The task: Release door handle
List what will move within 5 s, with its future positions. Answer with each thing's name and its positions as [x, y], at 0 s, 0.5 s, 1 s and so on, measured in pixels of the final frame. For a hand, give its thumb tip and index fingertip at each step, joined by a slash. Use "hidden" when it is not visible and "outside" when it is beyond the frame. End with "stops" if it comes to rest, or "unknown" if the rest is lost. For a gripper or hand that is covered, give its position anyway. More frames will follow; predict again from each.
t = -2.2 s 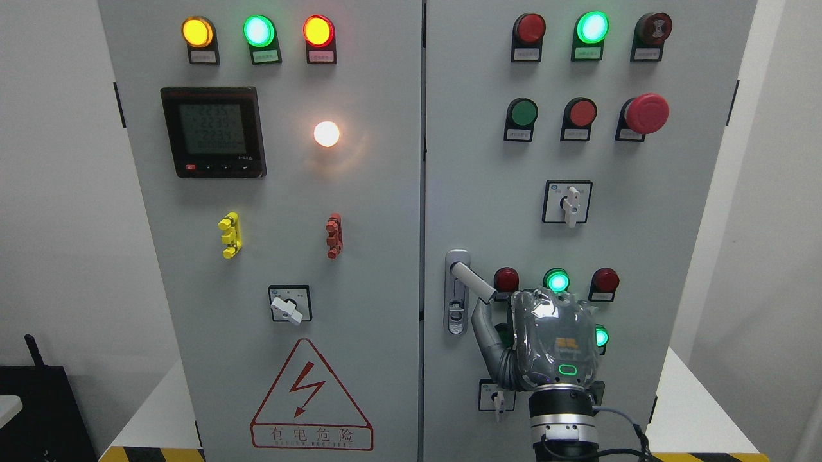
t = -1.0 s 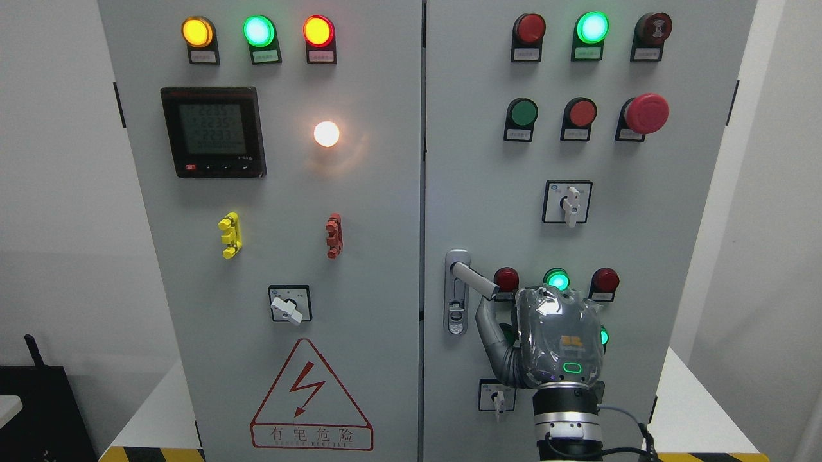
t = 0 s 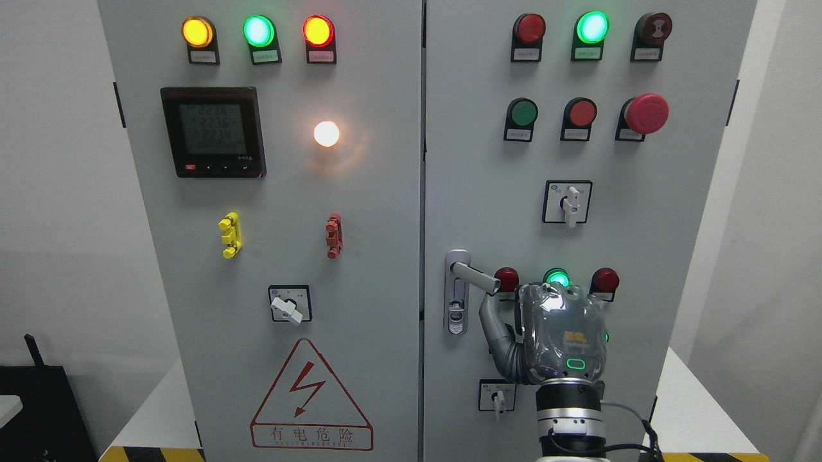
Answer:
five-fingered robot hand: [491, 295]/[506, 295] [491, 296]/[507, 296] [492, 296]/[507, 297] [490, 303]/[509, 305] [487, 312]/[515, 323] [488, 307]/[514, 307] [488, 296]/[506, 264] [490, 290]/[508, 250] [491, 285]/[509, 235] [486, 298]/[501, 245] [495, 309]/[505, 258]

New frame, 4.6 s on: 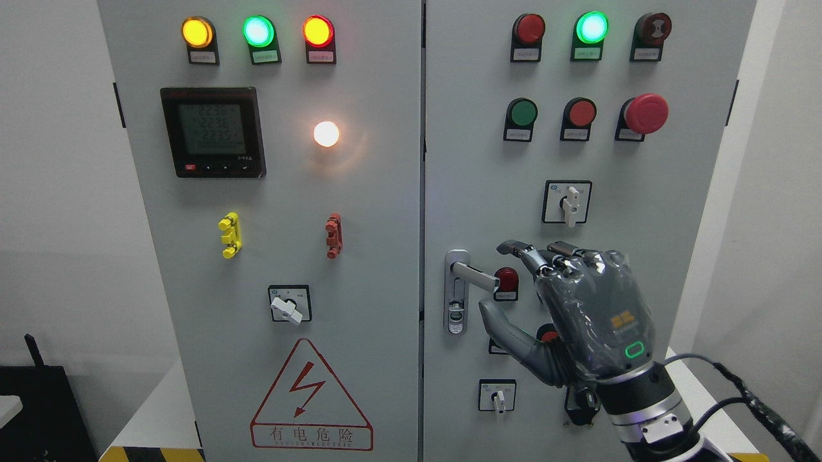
five-fingered robot hand: [484, 302]/[498, 249] [498, 311]/[507, 261] [506, 307]/[519, 273] [508, 301]/[527, 280] [500, 291]/[524, 281] [490, 283]/[515, 278] [479, 277]/[504, 275] [474, 275]/[499, 276] [473, 273]/[498, 275] stops

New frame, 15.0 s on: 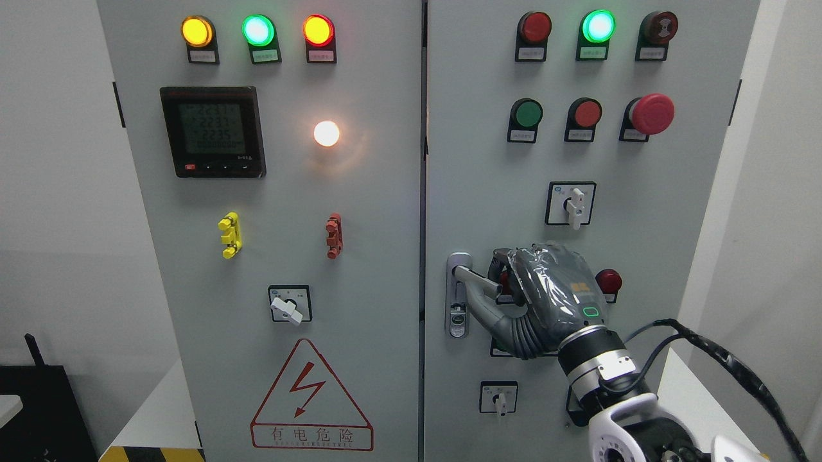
silver lever door handle: [478, 282] [478, 282] [478, 282] [478, 282] [479, 286] [482, 291] [482, 291] [482, 291] [482, 292] [483, 293] [487, 297]
five-fingered robot hand: [467, 281]/[491, 281] [467, 280]/[491, 281] [467, 280]/[491, 281] [467, 280]/[490, 281] [466, 280]/[490, 282] [465, 279]/[491, 283] [466, 278]/[490, 282] [466, 277]/[488, 281] [466, 271]/[485, 273] [465, 264]/[481, 262] [462, 255]/[474, 250]

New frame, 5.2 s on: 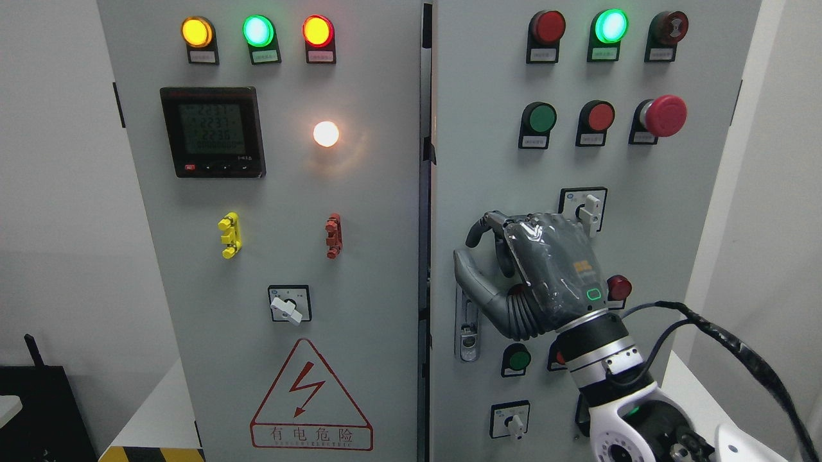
grey cabinet door with push buttons: [579, 226] [584, 227] [593, 227] [605, 227] [624, 227] [643, 227] stops
silver lever door handle: [489, 299] [502, 309] [521, 324] [547, 341] [591, 364] [624, 377] stops
five-fingered robot hand: [460, 250]/[470, 245] [456, 259]/[465, 244] [480, 253]/[489, 231] [512, 253]/[517, 225] [579, 261]/[581, 231] [690, 280]/[688, 248] [796, 293]/[795, 271] outside outside outside outside

